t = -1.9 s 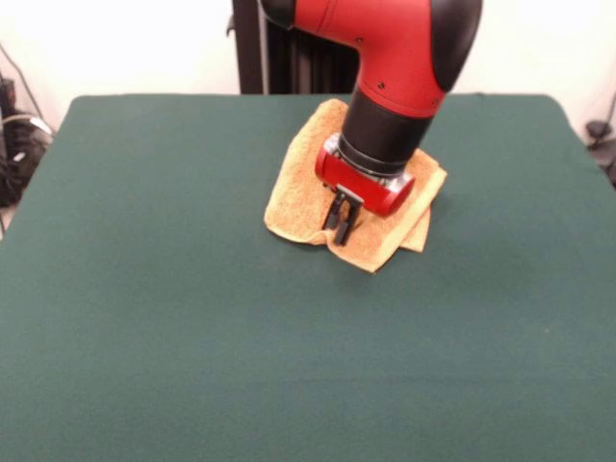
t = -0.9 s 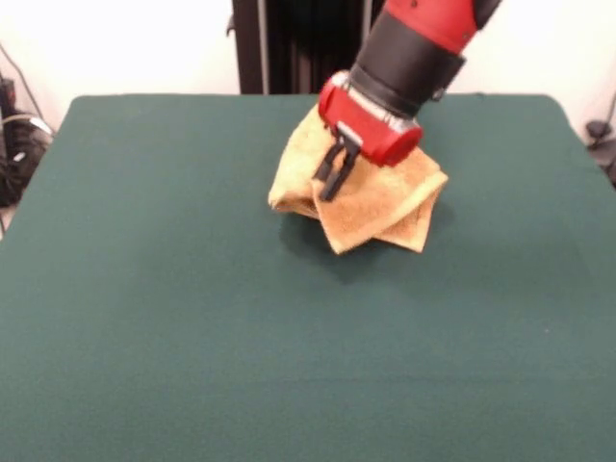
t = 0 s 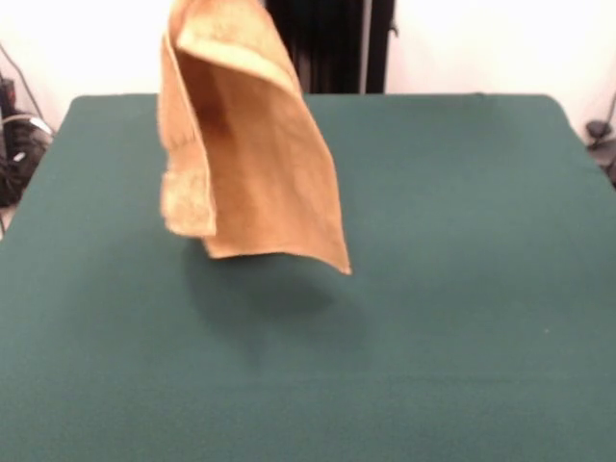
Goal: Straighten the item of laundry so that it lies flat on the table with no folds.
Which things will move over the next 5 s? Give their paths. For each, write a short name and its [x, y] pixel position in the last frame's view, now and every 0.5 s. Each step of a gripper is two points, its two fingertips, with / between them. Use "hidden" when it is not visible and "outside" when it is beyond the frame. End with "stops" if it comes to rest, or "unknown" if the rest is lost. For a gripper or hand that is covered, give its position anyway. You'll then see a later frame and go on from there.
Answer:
orange towel: [250, 142] [236, 94] [261, 113] [251, 201] [258, 242] [281, 255] [267, 265] [270, 268] [275, 300] [275, 308] [275, 308]
gripper: outside outside outside [201, 99]/[201, 99] [231, 173]/[231, 173] [380, 194]/[380, 194] [348, 238]/[348, 238] [358, 216]/[350, 214] [386, 194]/[340, 187] [277, 155]/[246, 141] [258, 144]/[237, 125]

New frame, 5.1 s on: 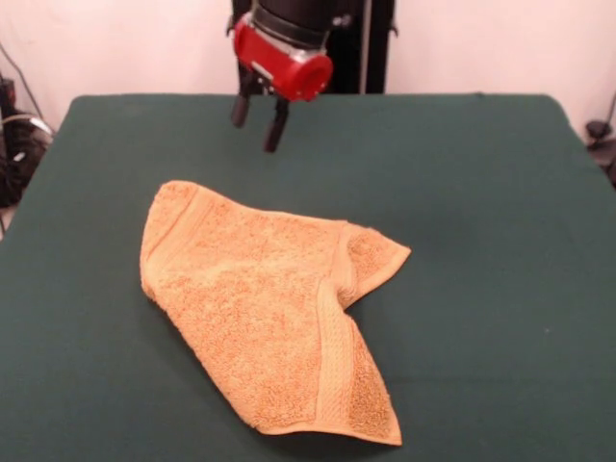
orange towel: [275, 308] [275, 308] [275, 308] [275, 308] [275, 308] [275, 308] [275, 308] [275, 308] [275, 308] [278, 306] [290, 302]
gripper: [266, 148]/[244, 129] [337, 176]/[311, 159] [360, 164]/[331, 147] [274, 112]/[246, 94] [197, 109]/[162, 93] [259, 173]/[217, 160] [314, 220]/[273, 207] [354, 257]/[315, 243] [333, 276]/[301, 259] [321, 280]/[297, 263] [356, 273]/[332, 257]

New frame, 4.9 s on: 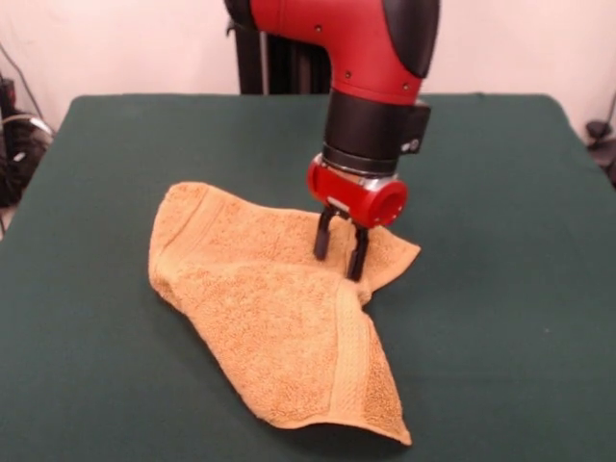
orange towel: [287, 303] [301, 295] [304, 294] [304, 294] [304, 294] [304, 294] [304, 294] [304, 294] [304, 295] [310, 292] [315, 288]
gripper: [348, 277]/[324, 260] [407, 243]/[382, 228] [420, 229]/[395, 214] [420, 223]/[395, 208] [430, 196]/[401, 181] [344, 176]/[317, 158] [287, 225]/[260, 206] [287, 281]/[265, 262] [298, 286]/[279, 267] [337, 270]/[319, 252] [364, 252]/[345, 235]

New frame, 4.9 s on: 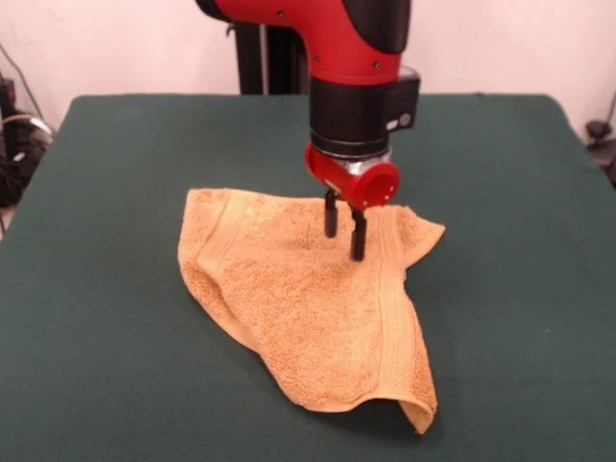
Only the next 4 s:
gripper: [356, 255]/[337, 238] [384, 249]/[364, 232] [406, 249]/[384, 233] [414, 253]/[393, 236] [413, 243]/[393, 226] [425, 200]/[406, 185] [415, 178]/[394, 162] [352, 169]/[328, 150] [268, 177]/[247, 155]

